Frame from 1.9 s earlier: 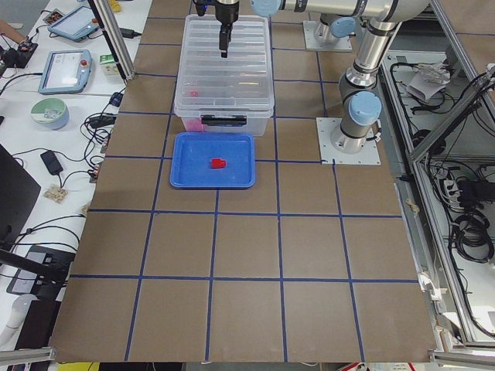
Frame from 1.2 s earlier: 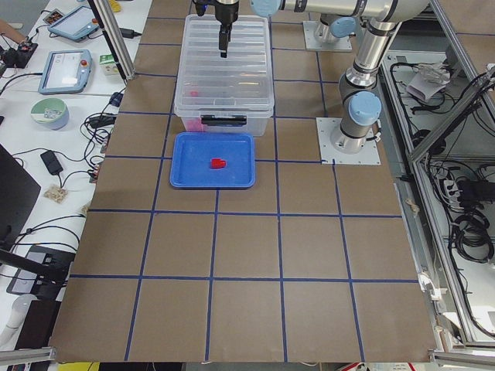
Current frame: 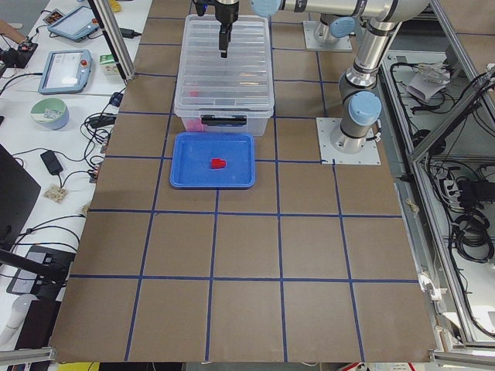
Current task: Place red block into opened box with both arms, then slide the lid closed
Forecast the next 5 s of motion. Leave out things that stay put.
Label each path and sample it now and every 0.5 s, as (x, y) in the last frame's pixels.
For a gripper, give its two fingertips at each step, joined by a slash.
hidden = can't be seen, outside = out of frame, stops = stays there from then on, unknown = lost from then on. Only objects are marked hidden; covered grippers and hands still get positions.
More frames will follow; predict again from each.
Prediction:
red block: (218, 163) (218, 163) (218, 163) (218, 163) (218, 163) (218, 163) (218, 163) (218, 163) (213, 153) (203, 133) (204, 115)
clear ribbed plastic lid: (225, 63) (225, 53) (226, 43) (226, 30) stops
robot's left gripper: (224, 58)/(227, 43) (223, 57)/(226, 43) (221, 70)/(224, 55) (214, 110)/(219, 92) (213, 138)/(216, 119) (211, 165)/(214, 146) (215, 172)/(217, 154) (216, 173)/(218, 157) (217, 170)/(217, 161) (202, 149)/(203, 142) (200, 109)/(201, 102)
robot's right gripper: (229, 23)/(229, 12) (225, 22)/(225, 10) (224, 13)/(224, 2) (224, 5)/outside outside outside outside outside stops

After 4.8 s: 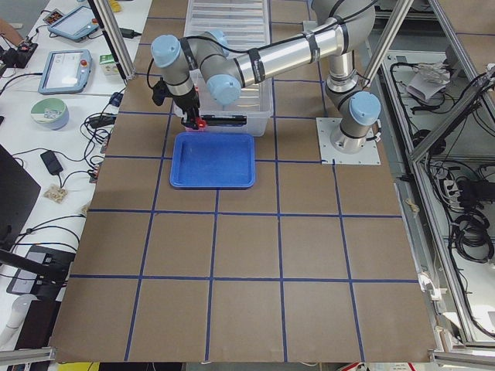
red block: (198, 122) (211, 106) (223, 91) (231, 99) (238, 109) hidden hidden hidden hidden hidden hidden
clear ribbed plastic lid: (227, 26) (227, 26) (227, 26) (227, 26) (227, 26) (227, 26) (227, 26) (227, 26) (227, 26) (226, 40) (225, 54)
robot's left gripper: (197, 130)/(199, 123) (209, 96)/(210, 90) (224, 97)/(224, 91) (232, 107)/(231, 101) (237, 114)/(237, 108) (238, 118)/(238, 107) (228, 101)/(228, 86) (225, 67)/(226, 52) (226, 56)/(228, 42) stops
robot's right gripper: outside outside outside outside outside outside outside outside outside (232, 2)/outside (230, 12)/(229, 2)

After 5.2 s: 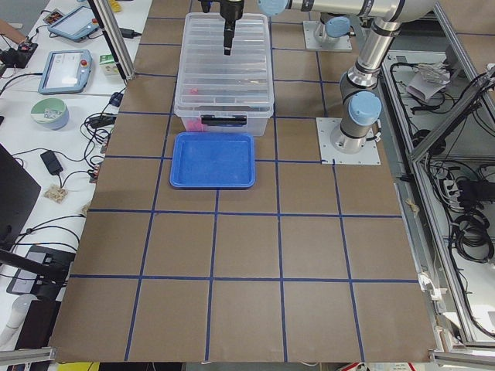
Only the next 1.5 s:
robot's right gripper: (228, 16)/(227, 5) (224, 11)/(223, 0) outside outside

